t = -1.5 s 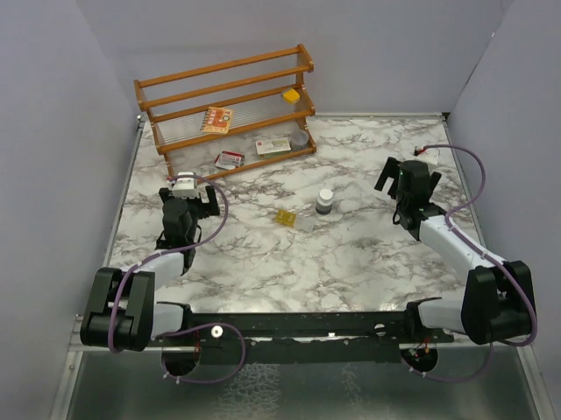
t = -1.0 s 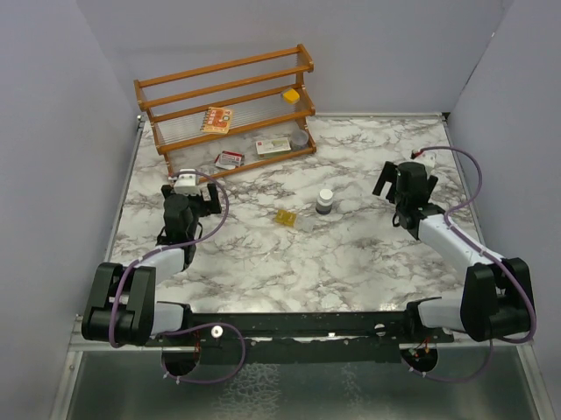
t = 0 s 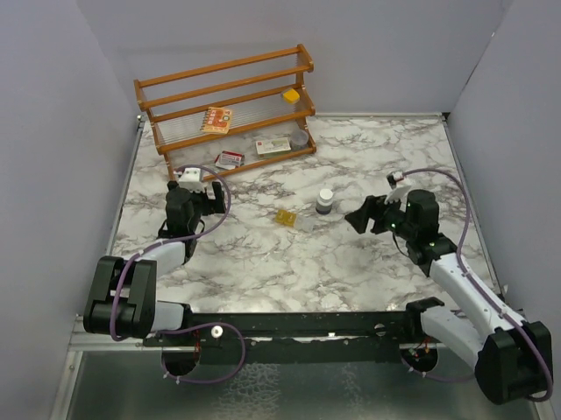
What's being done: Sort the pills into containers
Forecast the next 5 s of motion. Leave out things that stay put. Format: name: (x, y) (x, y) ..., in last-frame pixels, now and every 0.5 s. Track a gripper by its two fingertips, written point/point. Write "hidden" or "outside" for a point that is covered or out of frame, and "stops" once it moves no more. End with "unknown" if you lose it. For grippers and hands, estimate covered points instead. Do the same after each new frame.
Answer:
yellow and clear pill organizer: (295, 220) (295, 220) (295, 220) (295, 220) (295, 220) (295, 220) (296, 220) (296, 211) (294, 205) (293, 207) (289, 212)
robot's left gripper: (194, 190)/(223, 191) (196, 190)/(225, 192) (197, 191)/(225, 194) (197, 191)/(225, 194) (197, 191)/(225, 194) (197, 190)/(225, 193) (197, 189)/(225, 192) (209, 183)/(236, 188) (245, 183)/(261, 186) (265, 190)/(275, 194) (271, 201)/(279, 204)
robot's right gripper: (346, 216)/(364, 212) (306, 243)/(324, 231) (302, 238)/(319, 225) (298, 235)/(316, 222) (294, 229)/(311, 216) (298, 231)/(311, 220) (300, 230)/(310, 223) (303, 222)/(313, 213) (300, 218)/(310, 209) (299, 220)/(308, 210) (296, 224)/(304, 214)

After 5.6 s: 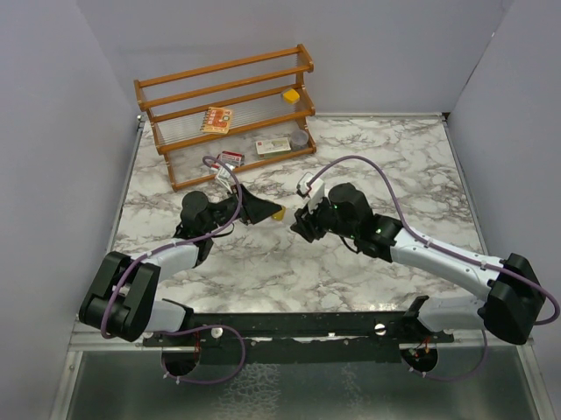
yellow and clear pill organizer: (286, 217) (289, 213) (289, 212) (290, 210) (291, 208) (291, 209) (295, 204) stops
robot's right gripper: (292, 226)/(300, 215) (296, 224)/(305, 213) (296, 223)/(306, 212) (297, 223)/(306, 212) (298, 219)/(308, 207) (302, 207)/(314, 196) (304, 218)/(316, 205) (303, 218)/(316, 204) (309, 210)/(319, 201) (310, 205)/(317, 199) (309, 202)/(311, 201)

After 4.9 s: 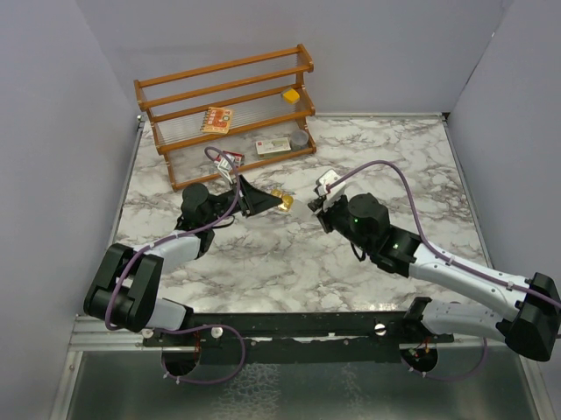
yellow and clear pill organizer: (292, 206) (291, 199) (288, 199) (298, 193) (283, 211) (276, 210) stops
robot's left gripper: (281, 200)/(282, 199) (279, 201)/(283, 199) (265, 207)/(273, 207) (247, 202)/(263, 207) stops
robot's right gripper: (310, 202)/(311, 201) (307, 203)/(309, 202) (302, 204)/(304, 203) (308, 197)/(310, 196) (295, 211)/(296, 210) (287, 211)/(289, 210) (286, 209)/(289, 207) (287, 209)/(293, 205) (295, 175)/(302, 171) (314, 186)/(334, 180) (311, 198)/(333, 191)

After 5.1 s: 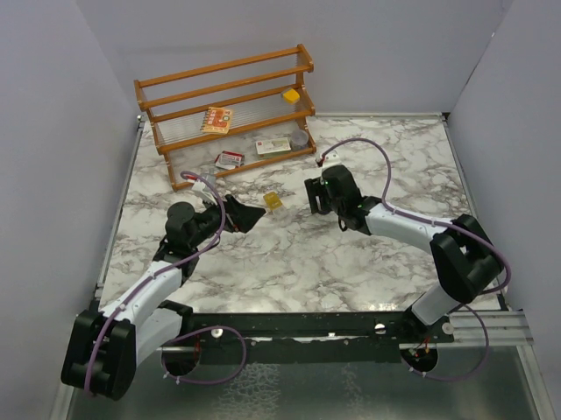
white-capped pill bottle: (324, 201) (324, 201) hidden hidden hidden (323, 200) (323, 196) (316, 179) (303, 196) (295, 209) (292, 217)
robot's left gripper: (246, 205)/(264, 209) (246, 205)/(265, 209) (246, 205)/(265, 209) (246, 205)/(265, 209) (246, 205)/(265, 209) (246, 205)/(265, 209) (246, 207)/(265, 210) (249, 198)/(267, 207) (274, 204)/(282, 227) (291, 214)/(291, 242) (297, 218)/(295, 244)
robot's right gripper: (311, 198)/(333, 191) (312, 202)/(334, 195) (317, 201)/(333, 197) (316, 202)/(334, 197) (317, 198)/(333, 194) (320, 195)/(329, 193) (318, 192)/(329, 189) (313, 173)/(323, 169) (302, 186)/(310, 179) (296, 205)/(300, 197) (295, 215)/(298, 206)

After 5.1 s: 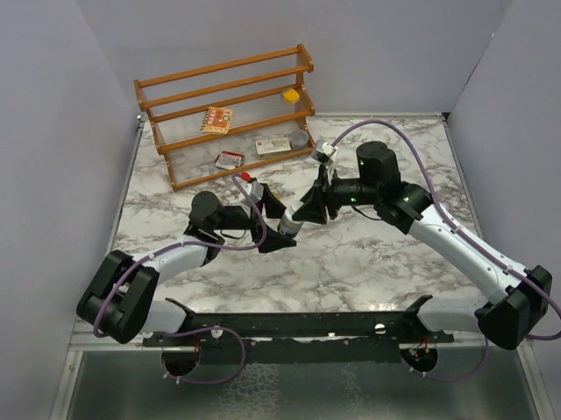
white-capped pill bottle: (291, 220) (288, 215) (288, 216) (289, 218) (289, 217) (290, 216) (290, 215) (286, 207) (279, 196) stops
robot's left gripper: (298, 216)/(297, 241) (299, 219)/(299, 235) (298, 217)/(298, 236) (298, 216)/(298, 235) (298, 217)/(298, 234) (298, 218)/(298, 233) (299, 215)/(300, 230) (294, 209)/(298, 223) (282, 192)/(290, 206) stops
robot's right gripper: (293, 215)/(296, 206) (291, 211)/(294, 202) (291, 212)/(294, 203) (292, 213)/(296, 204) (292, 213)/(296, 204) (292, 213)/(296, 204) (288, 216)/(298, 195) (296, 194)/(315, 175) (293, 187)/(310, 178) (279, 190)/(291, 183) (279, 187)/(286, 182)

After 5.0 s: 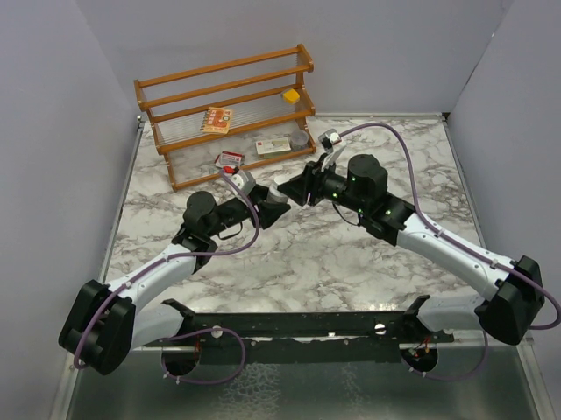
white-capped pill bottle: (277, 193) (278, 198) (279, 216) (280, 230) (279, 231) (275, 218) (272, 196) (270, 192) (270, 191) (263, 190) (260, 188)
robot's left gripper: (281, 192)/(290, 205) (282, 197)/(290, 211) (289, 214)/(291, 233) (292, 229)/(288, 249) (288, 230)/(284, 253) (284, 209)/(287, 231) (275, 190)/(285, 207) (273, 185)/(284, 201) (272, 185)/(284, 200) (265, 185)/(278, 198) (261, 183)/(275, 195)
robot's right gripper: (279, 187)/(287, 182) (282, 190)/(289, 185) (287, 211)/(290, 200) (291, 228)/(289, 215) (294, 242)/(290, 210) (296, 221)/(301, 191) (289, 195)/(306, 169) (276, 185)/(296, 162) (267, 185)/(285, 169) (265, 180)/(283, 166) (260, 181)/(276, 169)

